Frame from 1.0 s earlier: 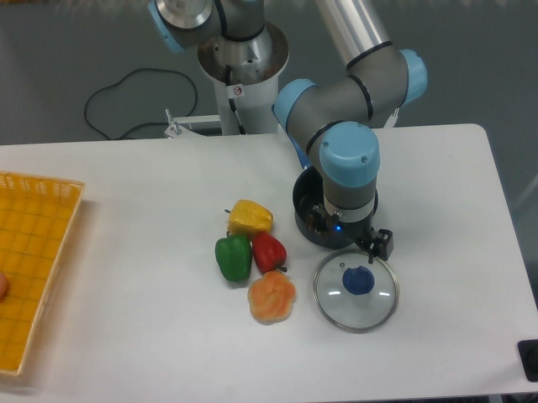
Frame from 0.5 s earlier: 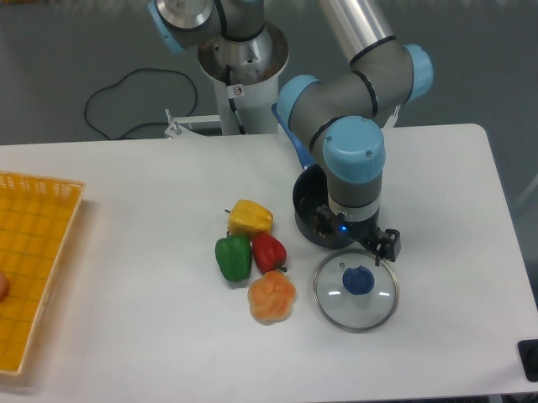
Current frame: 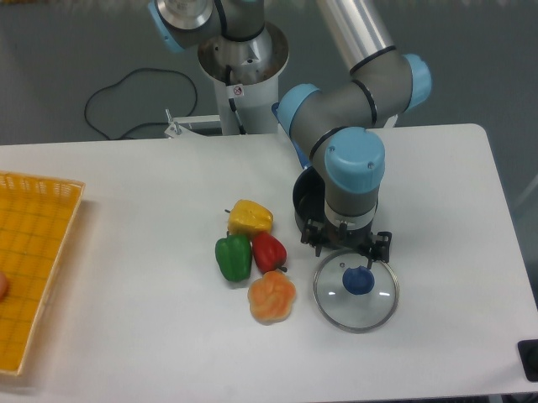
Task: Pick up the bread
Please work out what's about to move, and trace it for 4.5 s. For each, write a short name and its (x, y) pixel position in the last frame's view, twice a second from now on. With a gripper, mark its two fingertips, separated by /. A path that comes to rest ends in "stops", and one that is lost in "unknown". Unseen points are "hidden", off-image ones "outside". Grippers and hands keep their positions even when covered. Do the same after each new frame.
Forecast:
round orange bread roll: (272, 297) (272, 297) (272, 297) (272, 297) (272, 297) (272, 297) (272, 299) (274, 303) (277, 290) (290, 268)
gripper: (367, 264)/(320, 254) (350, 281)/(303, 274) (325, 298)/(280, 287) (310, 303)/(267, 290) (299, 305)/(268, 293) (298, 304)/(270, 294) (294, 305)/(273, 297) (284, 300)/(283, 300) (286, 296)/(286, 296) (296, 267)/(296, 267)

